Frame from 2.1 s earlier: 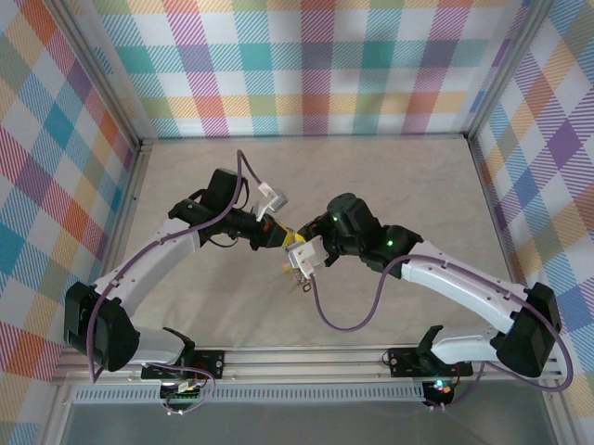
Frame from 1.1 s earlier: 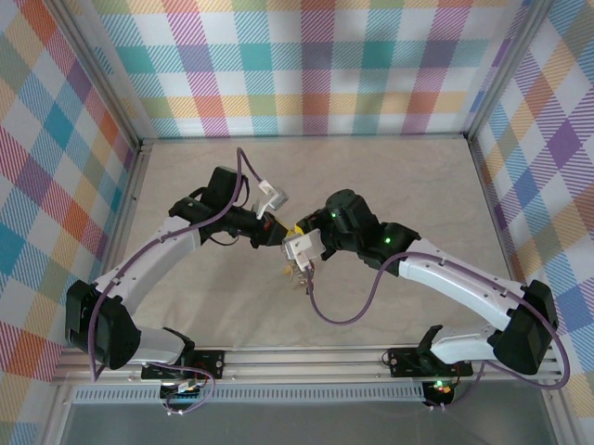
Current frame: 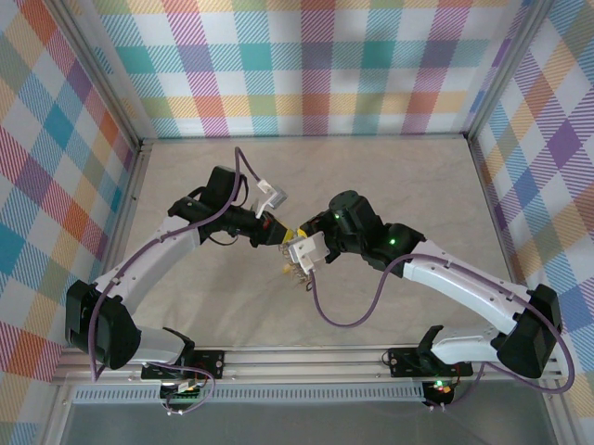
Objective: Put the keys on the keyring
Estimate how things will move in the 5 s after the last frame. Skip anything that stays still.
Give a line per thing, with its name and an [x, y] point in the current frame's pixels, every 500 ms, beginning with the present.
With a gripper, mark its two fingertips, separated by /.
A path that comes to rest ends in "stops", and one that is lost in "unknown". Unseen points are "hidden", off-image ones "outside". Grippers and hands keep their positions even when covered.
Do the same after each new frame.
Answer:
robot's right gripper: [300, 232]/[300, 232] [303, 236]/[303, 236] [302, 232]/[302, 232] [299, 230]/[299, 229] [302, 234]/[302, 234] [305, 236]/[305, 235] [343, 240]/[343, 240] [346, 263]/[346, 262] [327, 253]/[332, 242] [307, 239]/[308, 224] [295, 250]/[292, 237]

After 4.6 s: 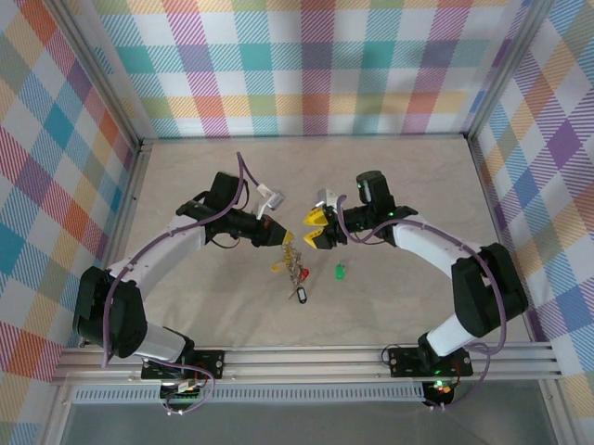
large metal keyring with tagged keys: [294, 264] [303, 266] [313, 268] [320, 268] [320, 268] [320, 268] [320, 267] [319, 263] [315, 242] [311, 225] [302, 233]
key with green tag: [340, 271] [340, 271] [347, 273] [371, 281] stops
robot's left gripper: [290, 237]/[290, 237] [291, 236]/[291, 236] [286, 238]/[286, 238] [269, 239]/[275, 242] [243, 221]/[267, 229] [223, 222]/[256, 224] [223, 225]/[257, 226] [250, 223]/[278, 229] [264, 208]/[288, 218] [240, 179]/[259, 188] [265, 199]/[273, 208]
robot's right gripper: [305, 238]/[305, 224] [295, 251]/[293, 241] [303, 249]/[302, 240] [336, 214]/[349, 207] [362, 248]/[370, 253] [351, 258]/[355, 263] [349, 258]/[351, 261] [349, 253]/[349, 254] [329, 217]/[329, 217] [316, 199]/[316, 199] [309, 207]/[309, 207]

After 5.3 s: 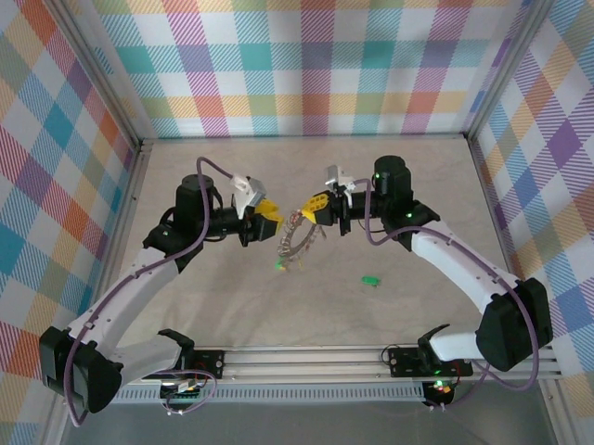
large metal keyring with tagged keys: [298, 236] [294, 241] [297, 248] [293, 249] [299, 248] [301, 252] [310, 244] [304, 249] [298, 255] stops
robot's left gripper: [278, 210]/[284, 220] [278, 218]/[282, 230] [274, 218]/[278, 231] [284, 217]/[286, 224] [282, 222]/[285, 233] [290, 222]/[291, 232] [292, 231]/[292, 231] [290, 231]/[291, 241] [287, 234]/[288, 238] [290, 234]/[290, 239] [291, 236]/[291, 236]
robot's right gripper: [303, 211]/[303, 211] [296, 219]/[296, 219] [295, 223]/[295, 223] [292, 226]/[292, 226] [292, 226]/[292, 225] [292, 226]/[292, 226] [293, 228]/[293, 228] stops

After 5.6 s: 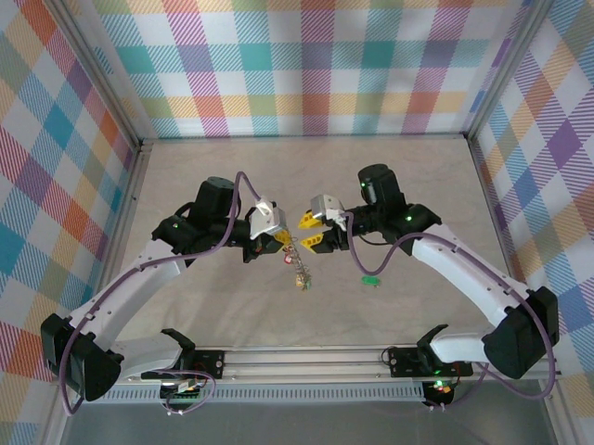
large metal keyring with tagged keys: [296, 258] [297, 258] [294, 257] [291, 255] [290, 255] [289, 258] [291, 256] [293, 258] [292, 260] [288, 260] [284, 260]
robot's left gripper: [289, 241]/[289, 241] [290, 240]/[290, 240] [290, 241]/[290, 241] [281, 234]/[283, 247] [274, 232]/[278, 244] [283, 236]/[285, 247] [281, 244]/[282, 253] [277, 237]/[279, 248] [283, 234]/[284, 240] [286, 237]/[286, 237] [282, 240]/[282, 241]
robot's right gripper: [301, 243]/[299, 229] [297, 247]/[295, 234] [295, 244]/[295, 244] [296, 248]/[296, 247] [294, 240]/[294, 239] [293, 240]/[293, 239] [293, 238]/[293, 238] [292, 238]/[292, 238] [291, 236]/[291, 236] [289, 236]/[289, 236] [290, 246]/[290, 237]

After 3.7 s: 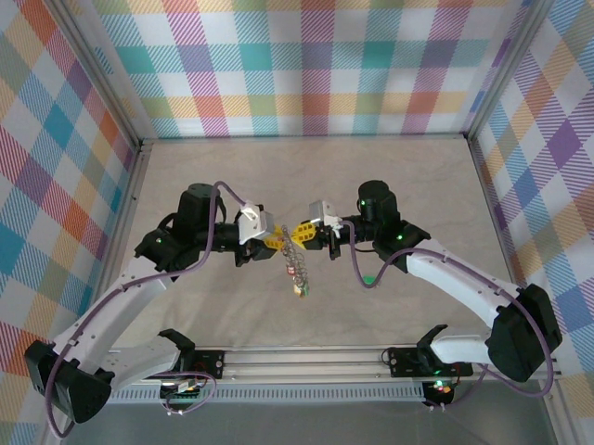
large metal keyring with tagged keys: [294, 260] [290, 260] [286, 260] [280, 261] [281, 262] [281, 267] [284, 268] [286, 263] [285, 264] [281, 262] [280, 259]
robot's left gripper: [281, 234]/[283, 243] [285, 234]/[285, 238] [286, 237]/[286, 237] [279, 241]/[279, 241] [279, 244]/[279, 245] [278, 247]/[278, 249] [278, 244]/[279, 250] [280, 243]/[280, 248] [280, 245]/[280, 246] [277, 242]/[277, 242] [273, 245]/[273, 245]
robot's right gripper: [292, 238]/[292, 238] [290, 235]/[290, 235] [289, 236]/[289, 236] [290, 248]/[290, 237] [285, 251]/[285, 243] [282, 248]/[282, 248] [283, 247]/[283, 246] [284, 245]/[284, 245] [284, 246]/[284, 245] [289, 253]/[290, 239] [330, 231]/[347, 223]

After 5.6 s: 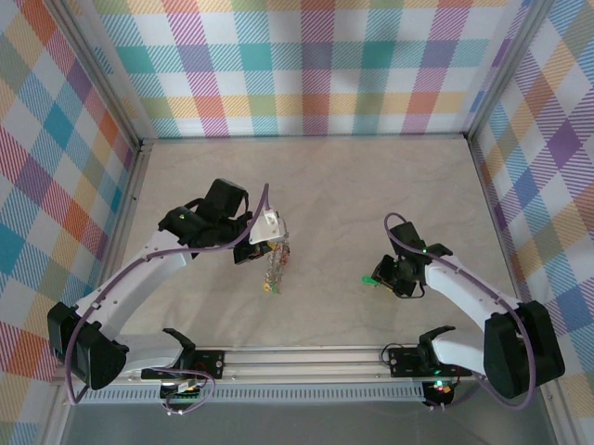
large metal keyring with tagged keys: [278, 256] [278, 257] [279, 256] [282, 257] [284, 258] [286, 259] stops
key with green tag: [371, 281] [371, 281] [363, 271] [320, 263] [304, 256] [293, 250] [283, 243] [286, 245] stops
robot's right gripper: [377, 279]/[386, 285] [376, 279]/[380, 282] [363, 265]/[363, 265] [320, 254]/[320, 254] [297, 247]/[297, 247] [285, 240]/[285, 240] [286, 238]/[286, 238] [289, 238]/[289, 238] stops

